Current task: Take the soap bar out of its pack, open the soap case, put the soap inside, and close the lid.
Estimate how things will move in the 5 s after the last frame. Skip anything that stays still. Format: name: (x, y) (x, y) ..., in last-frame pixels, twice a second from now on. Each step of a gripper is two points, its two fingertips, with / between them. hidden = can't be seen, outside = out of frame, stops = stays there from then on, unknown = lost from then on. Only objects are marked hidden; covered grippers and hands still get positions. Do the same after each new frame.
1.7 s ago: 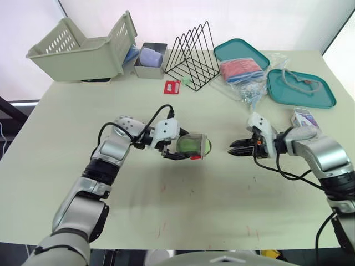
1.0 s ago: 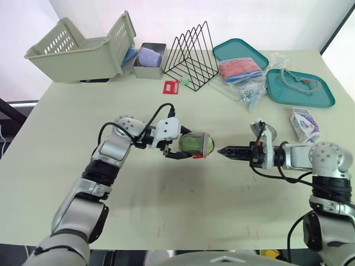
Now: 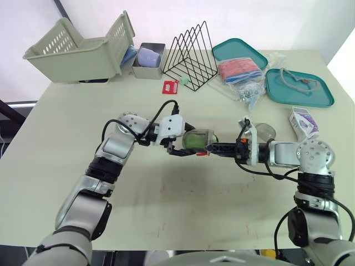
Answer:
translucent gray soap case body: (198, 141) (200, 141) (200, 141) (201, 141) (203, 141) (228, 131) (243, 142) (240, 145) (237, 144) stops
green soap bar: (200, 141) (202, 141) (203, 141) (203, 141) (205, 142) (231, 131) (245, 141) (241, 144) (238, 143) stops
left gripper: (197, 153)/(198, 131) (199, 153)/(199, 131) (199, 153)/(200, 130) (200, 154)/(201, 128) (196, 154)/(198, 130) (199, 144)/(196, 120) (227, 147)/(219, 124) (241, 153)/(232, 130) (247, 154)/(237, 131) (246, 153)/(238, 133) (243, 151)/(237, 134)
right gripper: (204, 147)/(210, 149) (198, 146)/(205, 148) (198, 146)/(204, 148) (199, 146)/(204, 148) (202, 147)/(207, 149) (230, 140)/(232, 131) (249, 152)/(247, 139) (247, 154)/(244, 140) (244, 153)/(242, 139) stops

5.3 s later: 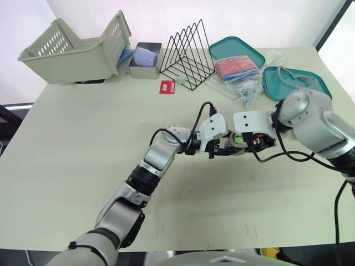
translucent gray soap case body: (237, 143) (236, 143) (231, 140) (225, 145) (221, 151) (221, 150) (226, 148) (228, 147) stops
green soap bar: (239, 142) hidden (230, 137) (226, 143) (221, 148) (221, 148) (226, 146) (228, 145) stops
clear gray soap case lid: hidden hidden (264, 131) (265, 131) (265, 131) (266, 132) (267, 132) (267, 132) (261, 125) (252, 114) (241, 132)
left gripper: (242, 150)/(237, 135) (242, 148)/(237, 134) (232, 146)/(228, 132) (225, 152)/(222, 137) (220, 158)/(217, 142) (220, 157)/(217, 141) (225, 156)/(222, 140) (228, 154)/(224, 139) stops
right gripper: (244, 152)/(241, 139) (242, 159)/(238, 136) (242, 153)/(242, 130) (281, 157)/(291, 140) (319, 160)/(339, 149) (308, 143)/(327, 131) (280, 136)/(292, 120) (265, 138)/(272, 124) (257, 133)/(262, 119) (252, 123)/(255, 107) (243, 142)/(240, 124)

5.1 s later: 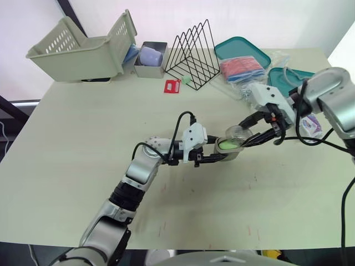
clear gray soap case lid: (239, 135) (231, 137) (229, 137) (231, 139) (232, 140) stops
right gripper: (241, 146)/(237, 127) (233, 147)/(229, 129) (231, 147)/(228, 129) (233, 148)/(229, 130) (235, 149)/(230, 131) (233, 149)/(228, 131) (232, 149)/(227, 131) (234, 150)/(229, 132) stops

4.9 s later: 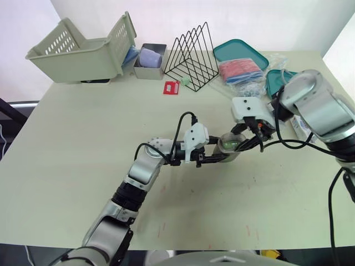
right gripper: (235, 151)/(230, 132) (235, 150)/(229, 132) (235, 150)/(231, 132) (236, 150)/(231, 132) (236, 150)/(232, 131) (236, 150)/(232, 132) (236, 154)/(230, 132) (236, 157)/(230, 132) (242, 156)/(235, 130) (250, 142)/(245, 126) (257, 129)/(256, 127)

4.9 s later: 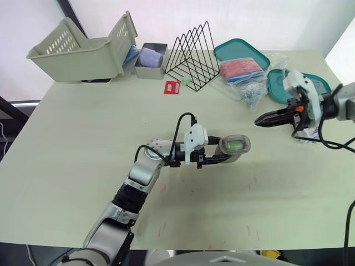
right gripper: (255, 124)/(255, 122) (265, 151)/(264, 149) (252, 158)/(252, 156) (241, 161)/(241, 158) (237, 155)/(236, 153) (234, 152)/(234, 150) (237, 149)/(236, 147) (241, 146)/(240, 144) (245, 144)/(244, 141) stops

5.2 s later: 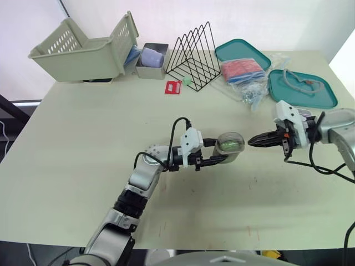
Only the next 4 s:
translucent gray soap case body: (227, 151) (228, 151) (228, 151) (227, 151) (227, 151) (227, 151) (226, 173) (221, 177) (216, 176)
green soap bar: (229, 148) (229, 149) (228, 149) (228, 149) (227, 148) (227, 148) (226, 172) (222, 177) (216, 176)
clear gray soap case lid: (231, 142) (231, 142) (230, 143) (229, 143) (229, 143) (229, 142) (227, 153) (221, 158) (217, 157)
left gripper: (229, 156)/(225, 142) (229, 156)/(226, 142) (228, 157)/(225, 143) (228, 157)/(224, 143) (227, 157)/(224, 143) (227, 156)/(224, 142) (227, 168)/(224, 164) (224, 168)/(220, 170) (215, 168)/(212, 166)
right gripper: (248, 144)/(247, 142) (242, 132)/(242, 130) (239, 135)/(238, 132) (235, 137)/(234, 134) (241, 139)/(241, 132) (253, 142)/(254, 126) (261, 160)/(261, 135) (261, 165)/(262, 139) (260, 164)/(261, 138)

